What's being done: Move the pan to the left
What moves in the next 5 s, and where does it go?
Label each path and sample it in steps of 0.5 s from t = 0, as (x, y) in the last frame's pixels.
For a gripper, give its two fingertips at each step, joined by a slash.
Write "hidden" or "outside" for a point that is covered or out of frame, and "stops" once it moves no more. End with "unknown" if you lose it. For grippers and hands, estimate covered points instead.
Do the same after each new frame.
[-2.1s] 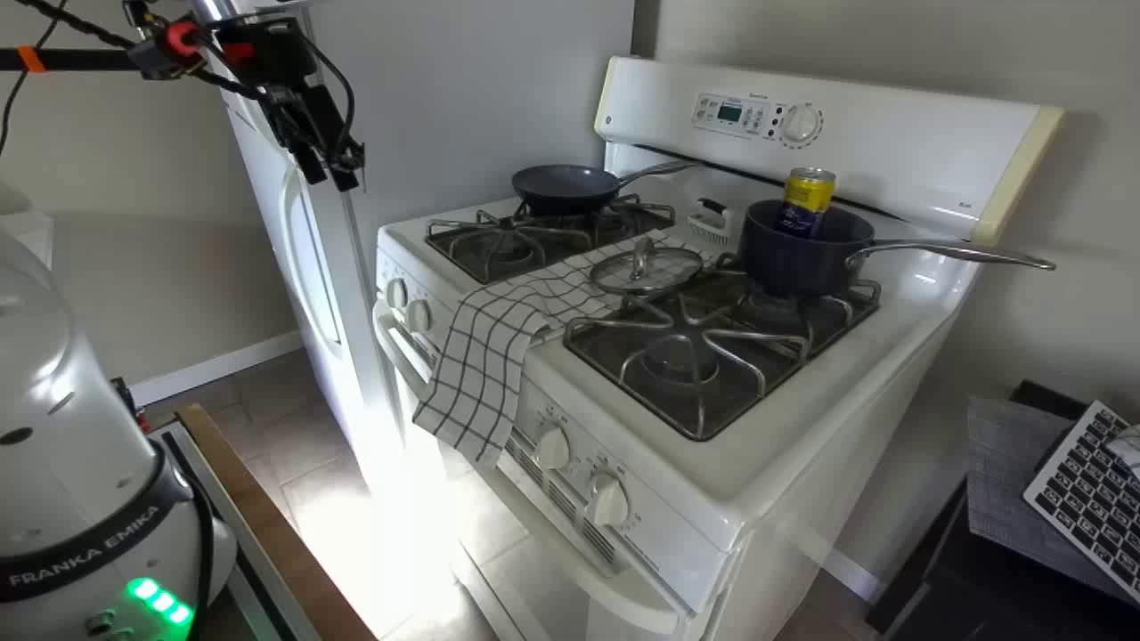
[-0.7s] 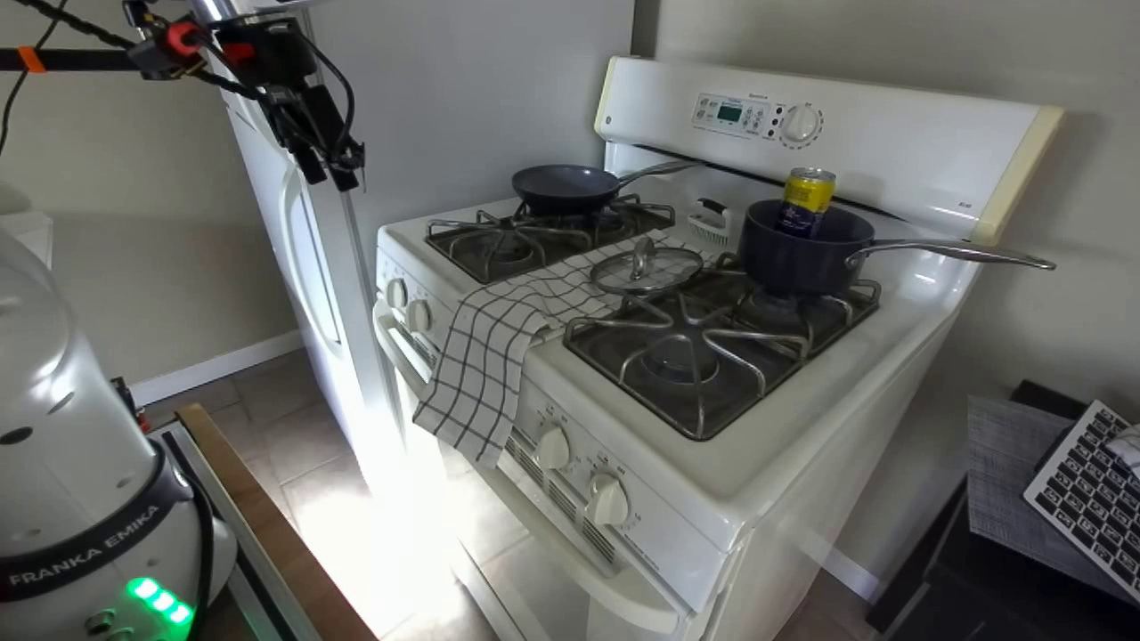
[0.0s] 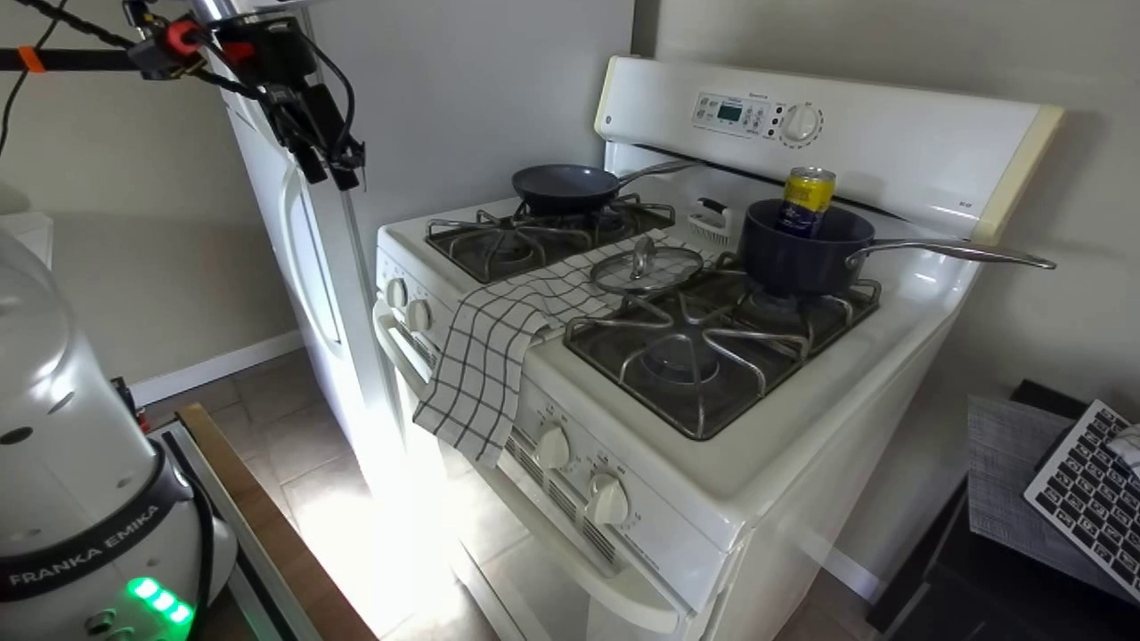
black robot gripper: (317, 180)/(347, 187) (339, 150)/(374, 159) (410, 96)/(449, 116) (442, 73)/(483, 96) (452, 69)/(493, 93) (518, 66)/(558, 87) (583, 63)/(623, 81) (628, 69)/(663, 85) (631, 95)/(653, 110) (633, 121)/(643, 134) (638, 141)/(643, 153)

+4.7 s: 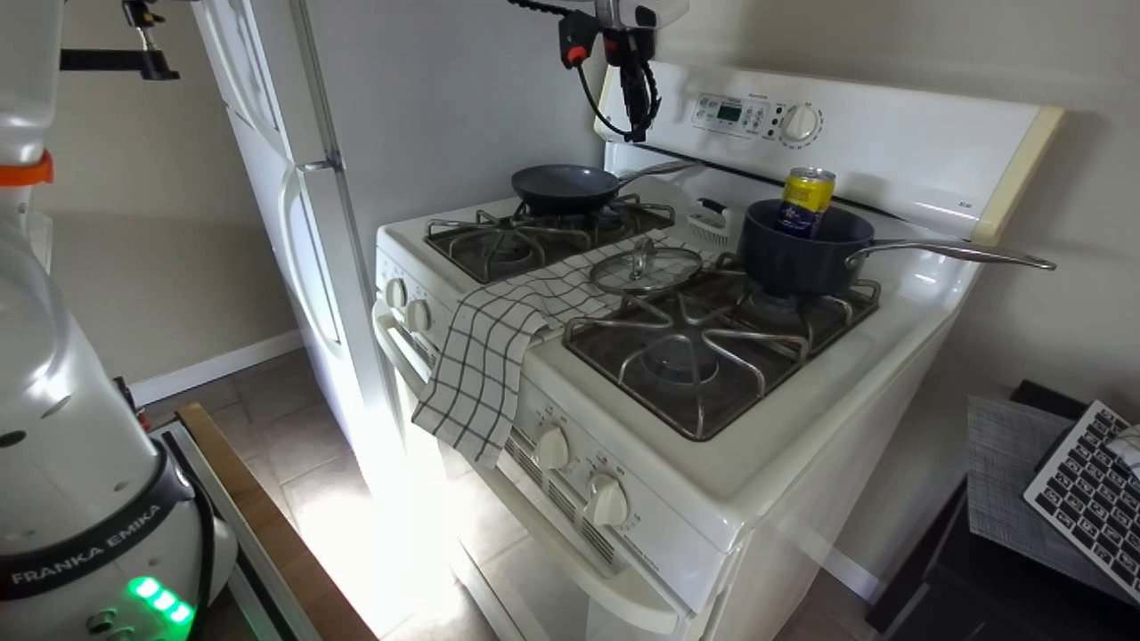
black robot gripper: (634, 130)/(639, 142) (640, 146)/(645, 159) (640, 155)/(644, 168) (638, 163)/(642, 175) (644, 174)/(647, 187) (646, 177)/(649, 191) (645, 176)/(648, 189) (643, 182)/(647, 196) (634, 183)/(636, 198) (623, 183)/(623, 199) (622, 183)/(620, 196)

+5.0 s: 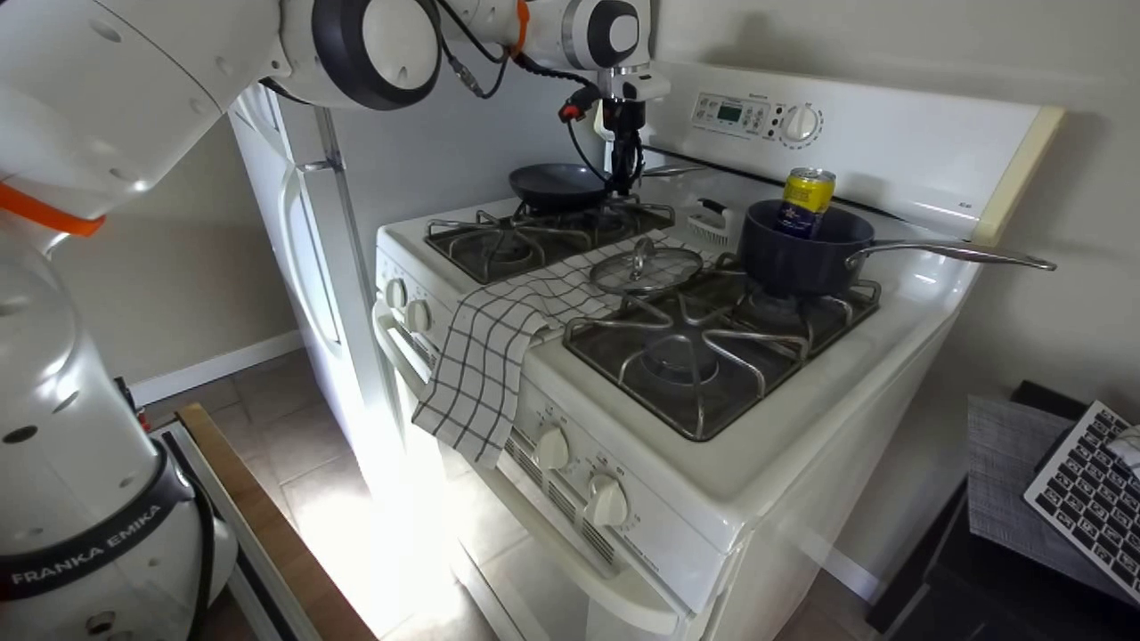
dark frying pan with metal handle: (574, 185) (567, 186) (560, 187) (557, 187) (564, 179) (562, 170) (543, 167) (538, 177) (547, 185) stops
black robot gripper: (622, 183)/(620, 196) (621, 183)/(620, 193) (620, 182)/(620, 191) (615, 180)/(616, 189) (621, 179)/(623, 187) (615, 170)/(619, 179) (602, 169)/(606, 178) (597, 179)/(601, 188) (606, 187)/(609, 196) stops

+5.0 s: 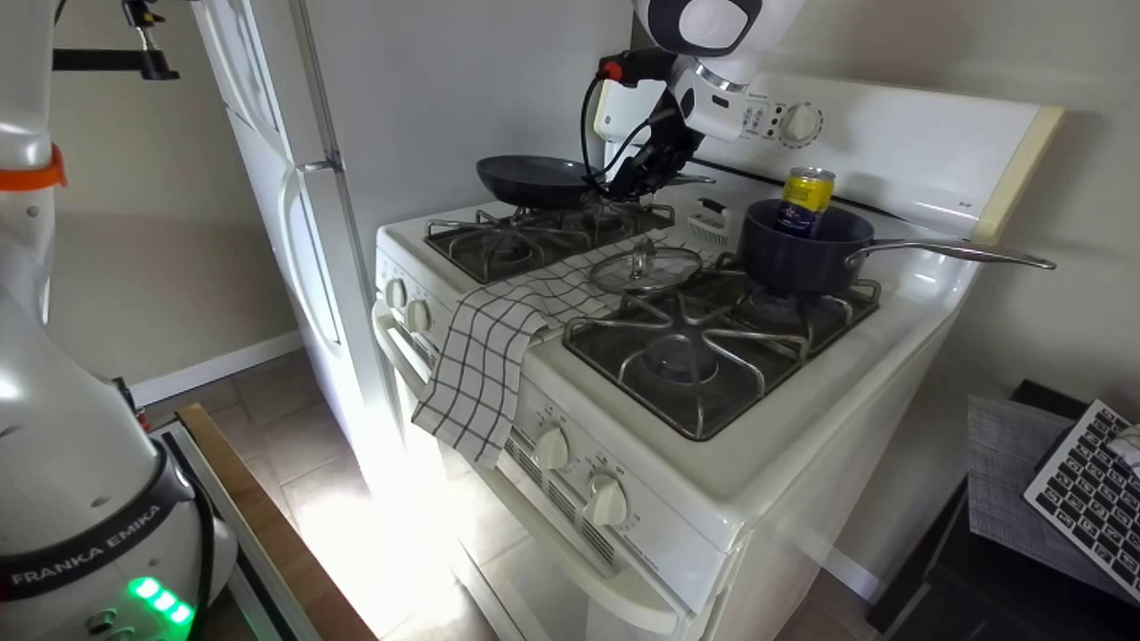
dark frying pan with metal handle: (550, 182) (544, 191) (534, 200) (524, 200) (521, 201) stops
black robot gripper: (609, 189)/(613, 198) (598, 200)/(604, 209) (582, 209)/(589, 217) (566, 213)/(573, 220) (559, 216)/(566, 224) (559, 221)/(566, 228) (558, 221)/(566, 227) (557, 221)/(565, 227) (555, 221)/(572, 220) (552, 220)/(589, 212) (553, 211)/(599, 201)

